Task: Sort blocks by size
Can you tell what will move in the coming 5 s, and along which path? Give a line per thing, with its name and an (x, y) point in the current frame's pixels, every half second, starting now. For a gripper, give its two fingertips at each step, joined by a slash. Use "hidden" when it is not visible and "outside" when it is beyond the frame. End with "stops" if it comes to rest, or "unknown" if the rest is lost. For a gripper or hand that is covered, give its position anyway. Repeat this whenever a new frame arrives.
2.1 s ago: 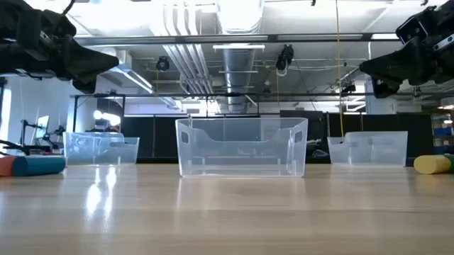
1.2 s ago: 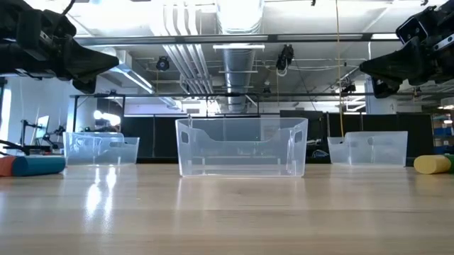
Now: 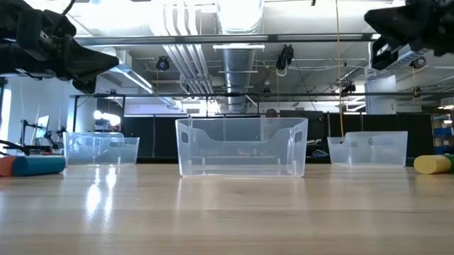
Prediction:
large yellow cylinder: (433, 164) (433, 164) (433, 164) (438, 164) (427, 148) (415, 131) (356, 127) (266, 132) (238, 150) (234, 155) (232, 158)
right gripper: (365, 16)/(366, 19) (382, 93)/(385, 91) (450, 153)/(423, 152) (452, 166)/(428, 163) (435, 150)/(419, 146) (418, 135)/(411, 130) (359, 131)/(352, 127) (271, 135)/(261, 132) (245, 149)/(231, 149) (239, 155)/(221, 156) outside

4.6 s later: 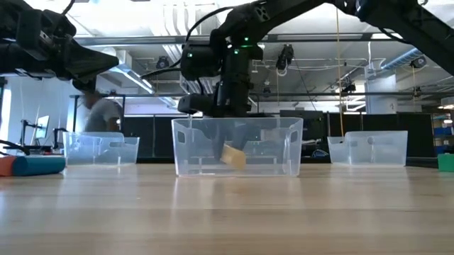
small yellow block: hidden hidden hidden hidden hidden hidden hidden hidden (376, 108) (367, 111) (357, 125)
right gripper: (238, 156)/(219, 158) outside outside outside outside outside outside outside (386, 113)/(370, 109) (369, 117)/(367, 112) (354, 131)/(361, 128)

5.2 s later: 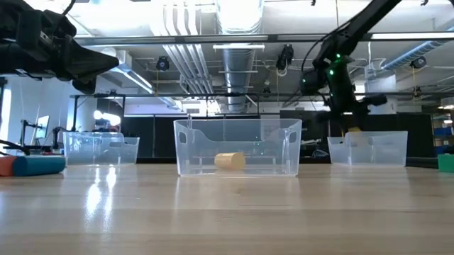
small yellow block: (354, 134) (353, 142) (352, 150) (351, 156) stops
right gripper: (352, 139)/(358, 137) (351, 145)/(358, 144) (350, 152)/(357, 150) (348, 157)/(358, 156) (345, 151)/(363, 150) (354, 129)/(367, 126) (368, 115)/(374, 109) (398, 128)/(394, 126) (429, 142)/(414, 142) (453, 155)/(432, 157) (452, 165)/(434, 164)

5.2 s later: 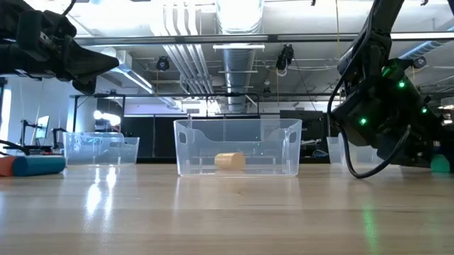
green block: (441, 164) (417, 149) (373, 100) (360, 122) (364, 145) (364, 156) stops
left gripper: (118, 60)/(118, 63) (118, 60)/(118, 63) (118, 60)/(118, 63) (118, 60)/(118, 63) (118, 60)/(118, 63) (118, 60)/(118, 63) (118, 60)/(118, 63) (118, 60)/(118, 63) (118, 60)/(118, 63) (118, 59)/(118, 62) (121, 51)/(121, 54)
right gripper: (452, 168)/(433, 164) (424, 152)/(411, 149) (369, 108)/(375, 104) (355, 128)/(365, 126) (359, 149)/(370, 149) (357, 158)/(370, 157) (350, 154)/(372, 153) (334, 132)/(348, 131) (290, 86)/(278, 84) (259, 49)/(261, 51) (261, 32)/(264, 35)

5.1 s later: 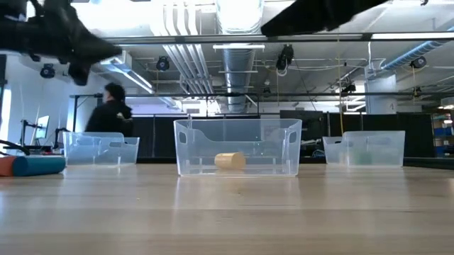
small blue block: hidden hidden hidden hidden hidden hidden hidden (153, 57) (190, 22) (220, 9) (226, 17)
left gripper: (121, 50)/(121, 52) (72, 98)/(86, 93) (60, 118)/(65, 113) (47, 138)/(44, 132) (34, 157)/(23, 152) (25, 164)/(15, 160) (37, 153)/(29, 151) (136, 78)/(131, 72) (194, 20)/(193, 28) (221, 3)/(225, 16) (228, 4)/(233, 24)
right gripper: (261, 29)/(264, 32) (270, 4)/(272, 7) (291, 5)/(293, 8) (312, 6)/(314, 9) (333, 6)/(334, 10) (333, 11)/(335, 15) (334, 16)/(336, 19) outside outside (239, 4)/(242, 6) (228, 13)/(231, 17)

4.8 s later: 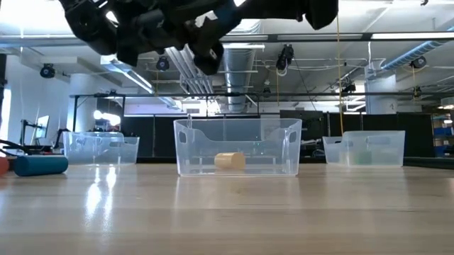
small blue block: (226, 13) (226, 23) (226, 25) (272, 28) (311, 76) (346, 134) (357, 154) (363, 158) stops
left gripper: (227, 2)/(233, 20) (229, 6)/(233, 30) (227, 7)/(232, 33) (201, 38)/(208, 60) (185, 53)/(188, 67) (173, 62)/(170, 67) (172, 59)/(168, 67) (172, 51)/(169, 55) (172, 51)/(169, 53) (173, 47)/(169, 50) (174, 43)/(170, 46)
right gripper: (231, 10)/(234, 14) (223, 17)/(226, 21) (221, 18)/(225, 22) (264, 33)/(269, 34) (305, 81)/(311, 81) (342, 137)/(349, 136) (347, 150)/(362, 149) (333, 108)/(325, 106) (350, 61)/(342, 49) (424, 31)/(416, 20) outside

